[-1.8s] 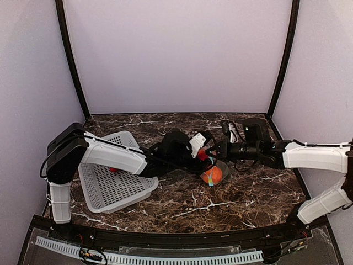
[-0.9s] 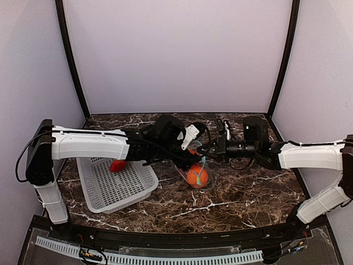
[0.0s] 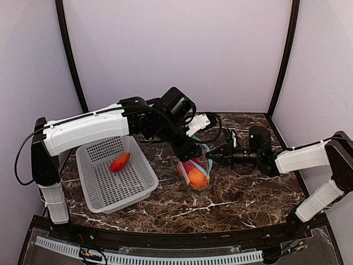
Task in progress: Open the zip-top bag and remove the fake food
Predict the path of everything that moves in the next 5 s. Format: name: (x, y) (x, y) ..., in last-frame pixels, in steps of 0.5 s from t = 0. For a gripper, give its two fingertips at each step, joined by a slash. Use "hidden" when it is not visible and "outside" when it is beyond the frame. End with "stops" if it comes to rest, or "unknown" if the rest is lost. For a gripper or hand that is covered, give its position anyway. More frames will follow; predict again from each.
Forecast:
robot's left gripper: (191, 137)/(200, 155) (198, 145)/(204, 164) (196, 150)/(201, 166) (192, 155)/(196, 172) (191, 161)/(195, 176) (192, 162)/(195, 173) (189, 157)/(192, 173) (186, 161)/(188, 177) (187, 164)/(188, 179) (189, 162)/(191, 176) (195, 154)/(197, 167)
robot's right gripper: (206, 155)/(206, 156) (206, 156)/(206, 157) (207, 158)/(207, 158) (206, 160)/(207, 160) (206, 162)/(206, 163) (206, 163)/(206, 164) stops

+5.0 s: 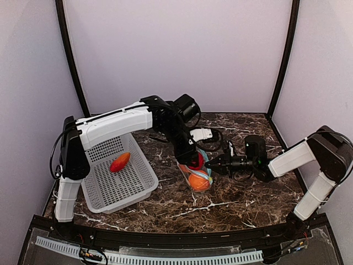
clear zip-top bag: (196, 172) (195, 173) (189, 171) (182, 168) (171, 165) (165, 163) (164, 163) (178, 167) (185, 170) (188, 172) (191, 174)
red apple: (194, 161) (193, 163) (184, 161) (173, 158) (155, 157) (143, 164) (111, 193) (107, 194) stops
round orange: (199, 181) (198, 184) (193, 182) (186, 179) (176, 176) (170, 175) (169, 176) (180, 177) (185, 180) (187, 181) (190, 183)
green avocado: hidden hidden hidden (180, 167) (172, 166) (168, 165) (170, 165) (185, 170) (193, 173) (196, 174) (197, 176)
squat orange tangerine: (188, 166) hidden hidden (175, 159) (165, 157) (158, 157) (158, 158) (174, 162) (179, 164) (181, 164) (183, 165)
red-orange mango: (120, 162) (120, 162) (120, 162) (120, 162) (120, 162) (120, 162) (120, 162) (119, 160) (115, 158) stops
robot's left gripper: (195, 154)/(198, 166) (194, 157)/(196, 167) (192, 151)/(193, 159) (182, 145)/(182, 152) (153, 149)/(154, 157) (140, 152)/(142, 165) (136, 148)/(139, 162) (165, 140)/(167, 155) (181, 157)/(184, 170) (182, 168)/(185, 179) (185, 170)/(189, 185)
robot's right gripper: (205, 165)/(205, 165) (205, 165)/(205, 165) (204, 163)/(204, 163) (195, 157)/(195, 157) (176, 154)/(176, 154) (170, 153)/(170, 153) (172, 153)/(172, 153) (177, 153)/(177, 153) (185, 160)/(185, 160) (188, 159)/(188, 159) (189, 161)/(190, 162)

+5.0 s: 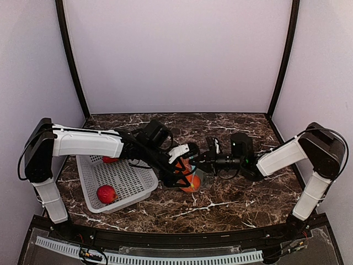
clear zip-top bag: (191, 174) (194, 176) (195, 169) (194, 170) (195, 171) (199, 174) (202, 174) (205, 174) (207, 174) (204, 174) (203, 173)
round orange: (190, 183) (194, 187) (194, 176) (193, 178) (194, 179) (198, 179) (202, 180) (203, 180) (204, 179) (201, 179) (199, 175)
green avocado: (197, 176) (202, 179) (203, 171) (203, 172) (203, 172) (205, 171) (207, 170) (209, 168) (208, 166) stops
squat orange tangerine: (184, 166) (186, 167) (185, 161) (184, 164) (186, 163) (189, 165) (193, 163) (193, 162) (195, 161) (194, 160) (194, 157)
robot's left gripper: (185, 170)/(189, 185) (186, 170)/(191, 184) (184, 164)/(192, 176) (183, 149)/(192, 162) (188, 162)/(196, 175) (188, 168)/(199, 184) (189, 167)/(201, 182) (190, 169)/(201, 184) (192, 168)/(203, 183) (194, 170)/(204, 186) (195, 172)/(205, 188)
robot's right gripper: (190, 162)/(190, 162) (195, 169)/(196, 170) (189, 154)/(189, 154) (187, 156)/(187, 156) (186, 157)/(187, 157) (188, 162)/(188, 162) (193, 169)/(193, 169) (199, 157)/(202, 162) (213, 156)/(219, 159) (212, 172)/(216, 174) (211, 176)/(214, 177)

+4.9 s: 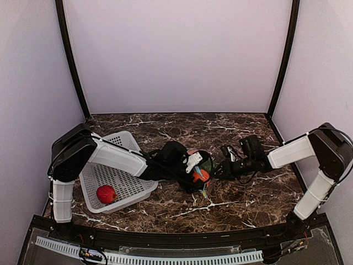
round orange: (200, 177) (198, 169) (183, 165) (147, 165) (126, 175) (124, 180) stops
green avocado: (206, 165) (208, 167) (208, 167) (207, 167) (206, 168) (205, 168) (205, 168) (203, 169) (202, 171) stops
robot's left gripper: (195, 170)/(205, 187) (195, 171)/(202, 184) (186, 162)/(193, 176) (130, 153)/(144, 162) (117, 169)/(133, 175) (122, 155)/(140, 164) (164, 154)/(177, 171) (179, 161)/(189, 176) (182, 162)/(192, 177) (184, 163)/(193, 180) (193, 164)/(200, 181)
robot's right gripper: (211, 175)/(214, 176) (211, 178)/(214, 180) (212, 177)/(215, 179) (212, 177)/(215, 179) (213, 176)/(216, 178) (216, 166)/(219, 167) (216, 156)/(222, 157) (212, 160)/(217, 161) (210, 164)/(212, 164) (211, 164)/(211, 164) (211, 167)/(211, 167)

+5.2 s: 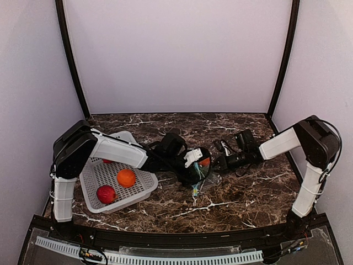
clear zip-top bag: (205, 172) (203, 173) (205, 173) (205, 173) (204, 173) (203, 173) (204, 173) (205, 176) (207, 179) (207, 182) (205, 186)
green avocado: (199, 172) (196, 173) (192, 166) (173, 156) (133, 154) (109, 163) (109, 171) stops
squat orange tangerine: (201, 160) (202, 162) (203, 161) (203, 161) (202, 161) (201, 161) (202, 161) (203, 163) (205, 166) (204, 169) (202, 172)
robot's left gripper: (196, 164)/(202, 182) (196, 167)/(201, 183) (191, 161)/(196, 177) (177, 148)/(184, 166) (120, 150)/(134, 159) (102, 165)/(119, 168) (110, 149)/(128, 157) (158, 147)/(170, 168) (191, 162)/(193, 178) (193, 175)/(193, 185) (196, 172)/(196, 183)
robot's right gripper: (208, 170)/(208, 170) (209, 172)/(209, 173) (214, 174)/(214, 174) (215, 173)/(215, 174) (214, 173)/(215, 173) (214, 173)/(214, 173) (214, 173)/(215, 173) (216, 176)/(216, 176) (218, 177)/(218, 177) (216, 179)/(216, 179) (212, 184)/(215, 184)

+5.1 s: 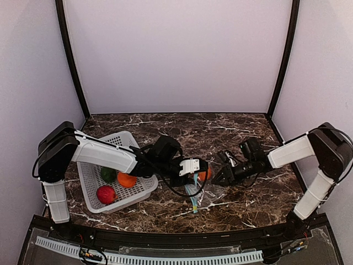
clear zip-top bag: (205, 186) (204, 187) (203, 186) (202, 185) (201, 184) (201, 184) (202, 182) (207, 176) (209, 174) (212, 172) (212, 171)
squat orange tangerine: (202, 173) (202, 172) (200, 174) (196, 176) (194, 175) (192, 172) (181, 161) (135, 138) (124, 151) (123, 162) (124, 163)
robot's left gripper: (196, 172)/(196, 183) (194, 173)/(195, 184) (195, 170)/(195, 183) (194, 171)/(195, 188) (197, 172)/(198, 188) (195, 168)/(196, 181) (183, 157)/(186, 171) (134, 135)/(143, 141) (113, 153)/(124, 154) (115, 159)/(130, 162) (111, 138)/(131, 139)
robot's right gripper: (212, 182)/(216, 183) (214, 166)/(219, 168) (207, 163)/(210, 165) (202, 171)/(202, 171) (200, 175)/(200, 175) (205, 173)/(205, 173) (212, 170)/(212, 170) (219, 163)/(220, 163) (223, 161)/(223, 161) (227, 159)/(229, 159) (227, 148)/(236, 149)

